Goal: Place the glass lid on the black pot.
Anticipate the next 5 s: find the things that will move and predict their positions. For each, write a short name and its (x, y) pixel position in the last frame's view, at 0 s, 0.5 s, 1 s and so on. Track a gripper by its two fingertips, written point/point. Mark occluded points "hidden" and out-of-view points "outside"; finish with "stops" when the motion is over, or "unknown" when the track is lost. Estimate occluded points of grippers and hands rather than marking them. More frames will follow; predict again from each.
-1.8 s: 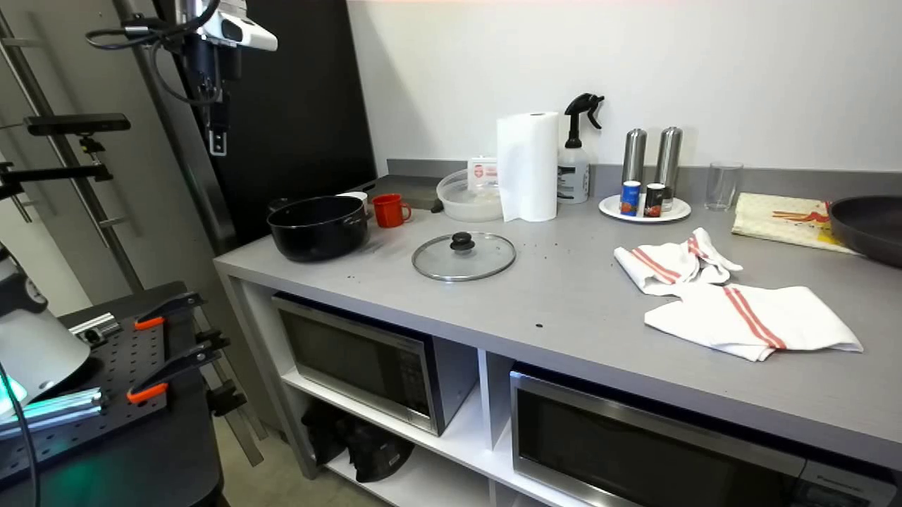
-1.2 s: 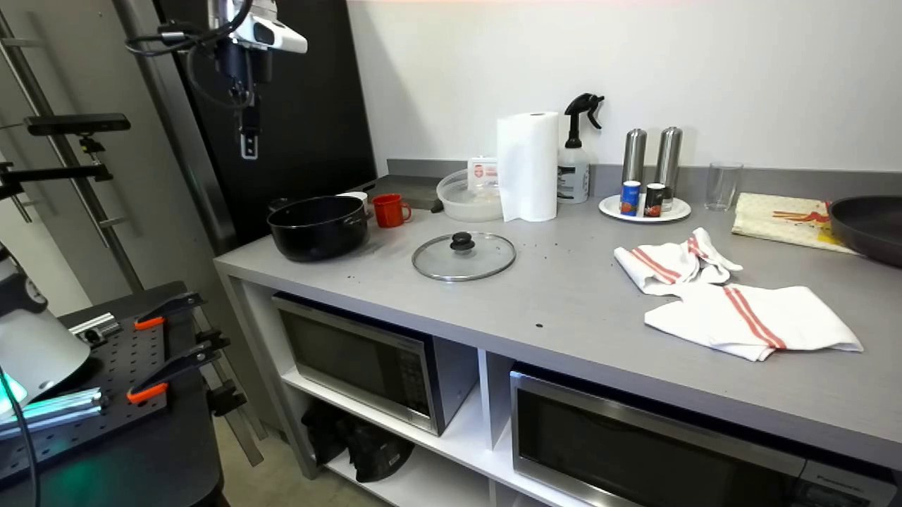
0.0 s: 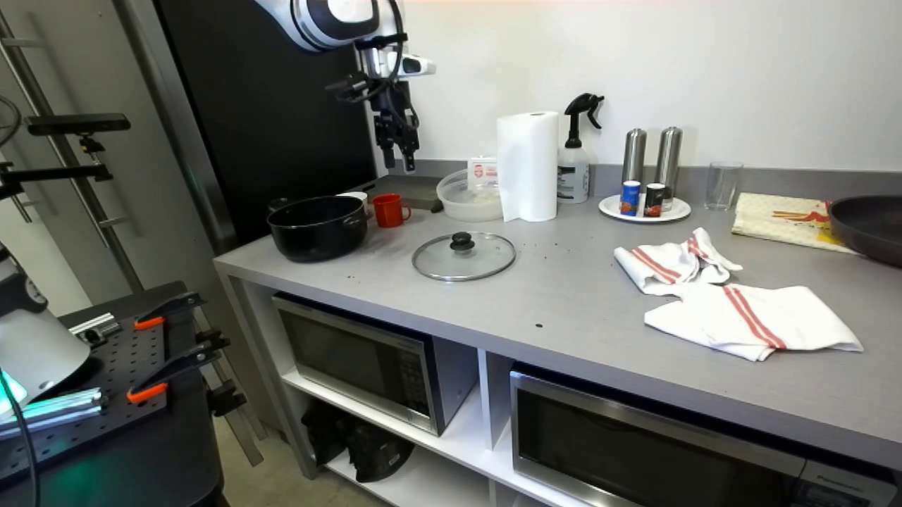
glass lid with black knob: (464, 255) (464, 255) (464, 255) (464, 255) (464, 255) (464, 255) (467, 256) (468, 243) (451, 204) (420, 175) (369, 181)
gripper: (410, 174)/(392, 169) (437, 198)/(418, 191) (458, 215)/(439, 207) (468, 228)/(450, 219) (469, 243)/(452, 233) (474, 248)/(458, 238) (473, 246)/(463, 240) (473, 238)/(464, 233) (471, 185)/(462, 182) (427, 155)/(417, 155) (375, 158)/(364, 160)

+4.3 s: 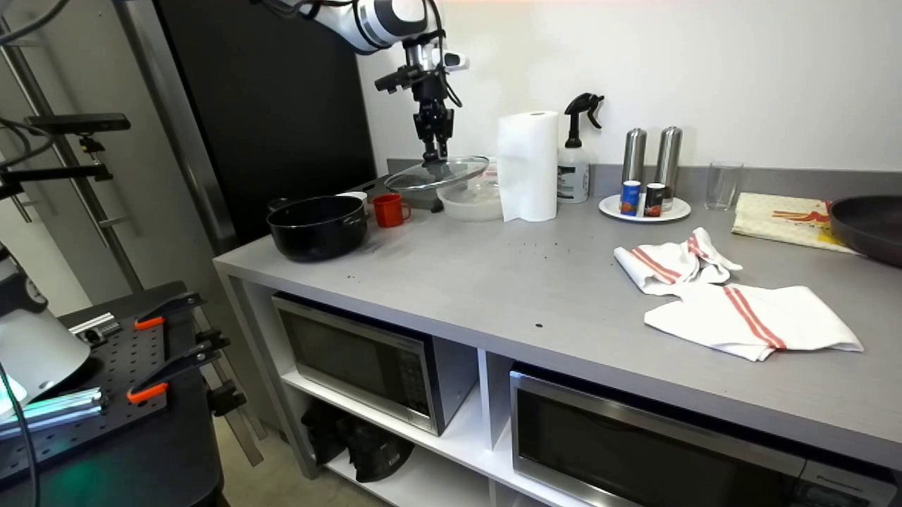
glass lid with black knob: (437, 173) (386, 179) (344, 192) (324, 206) (323, 206) (327, 205) (324, 203) (320, 204) (318, 204) (311, 203) (307, 205)
gripper: (445, 160)/(435, 160) (391, 152)/(380, 154) (350, 178)/(338, 180) (331, 188)/(319, 189) (331, 187)/(319, 189) (335, 188)/(323, 189) (332, 187)/(320, 188) (329, 188)/(318, 188) (326, 188)/(316, 188) (320, 188)/(311, 187) (314, 188)/(305, 188)

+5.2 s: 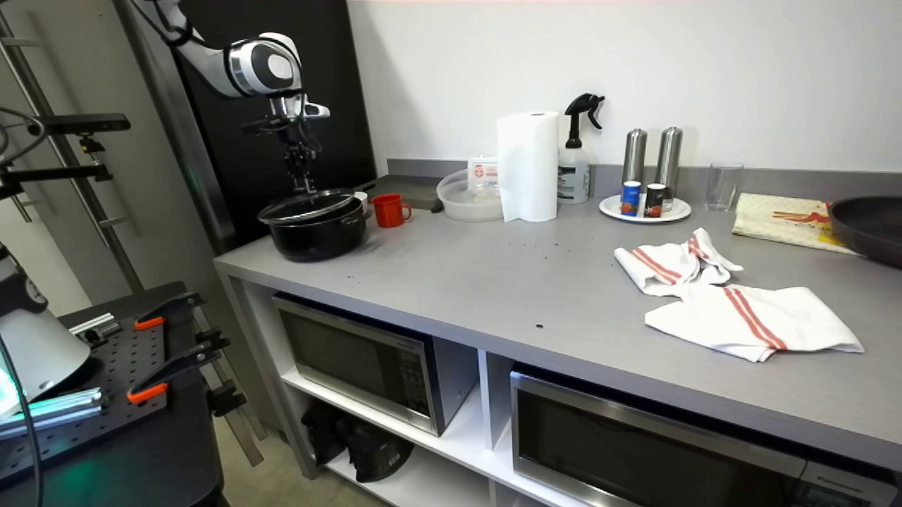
gripper: (314, 190)/(305, 189) (314, 190)/(305, 190) (316, 190)/(307, 189) (321, 188)/(312, 187) (323, 191)/(314, 190) (323, 193)/(314, 192) (328, 186)/(311, 185) (329, 185)/(312, 184) (340, 179)/(323, 178) (354, 181)/(338, 180) (367, 184)/(352, 183)

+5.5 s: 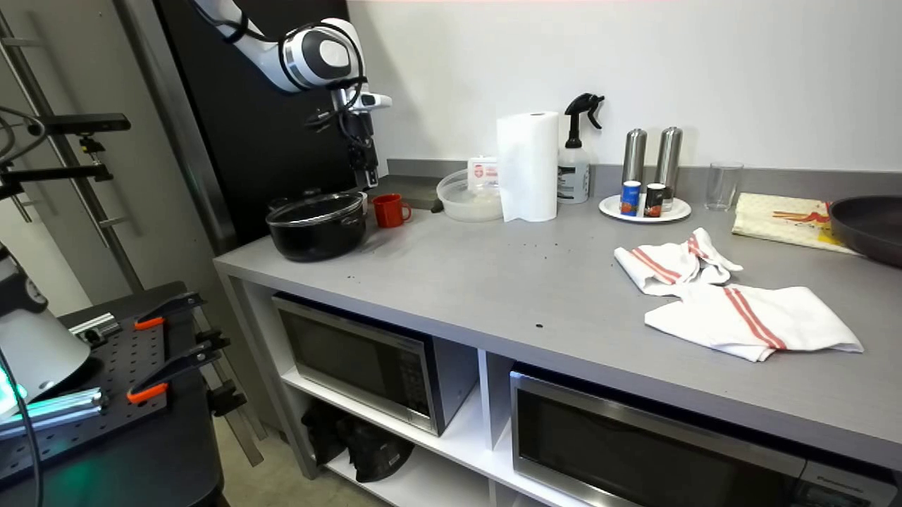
gripper: (375, 185)/(364, 184) (375, 193)/(370, 190) (367, 199)/(364, 196) (360, 199)/(358, 196) (358, 199)/(356, 196) (361, 198)/(359, 195) (363, 203)/(362, 200) stops

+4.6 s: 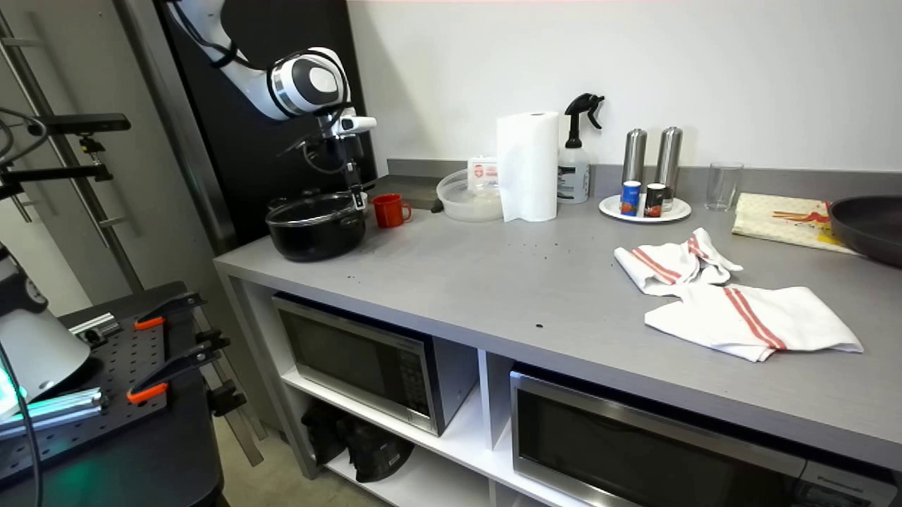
glass lid with black knob: (314, 208) (314, 208) (314, 208) (311, 208) (306, 208) (301, 208) (295, 208) (286, 207) (280, 207) stops
black pot: (318, 228) (318, 228) (318, 228) (315, 228) (309, 227) (304, 227) (297, 226) (289, 225) (283, 225) stops
gripper: (363, 207)/(362, 205) (365, 208)/(364, 206) (362, 213)/(361, 210) (359, 214)/(358, 211) (354, 212)/(353, 210) (353, 211)/(351, 209) (346, 209)/(342, 208) (340, 208)/(336, 207) (334, 206)/(328, 206) (334, 206)/(327, 206) (337, 199)/(329, 200)

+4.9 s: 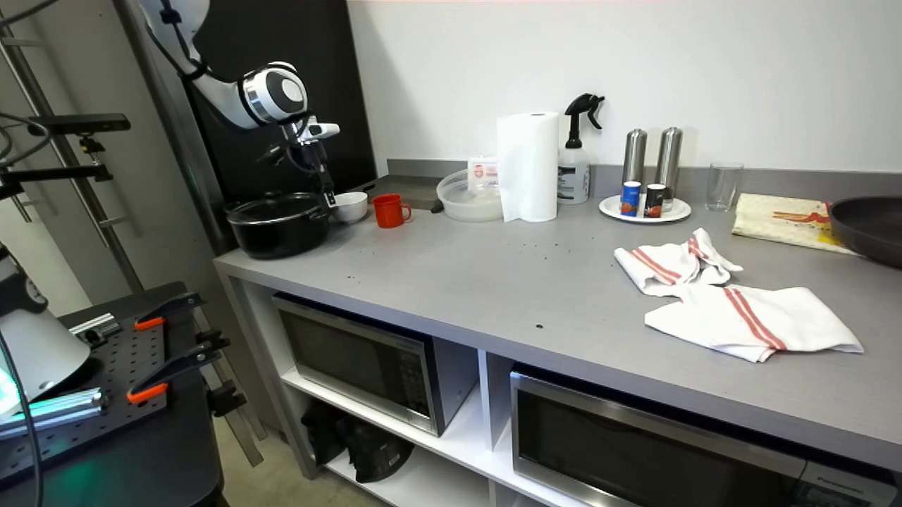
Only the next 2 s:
gripper: (335, 204)/(328, 204) (343, 178)/(336, 179) (335, 173)/(323, 171) (324, 175)/(310, 173) (324, 175)/(310, 173)

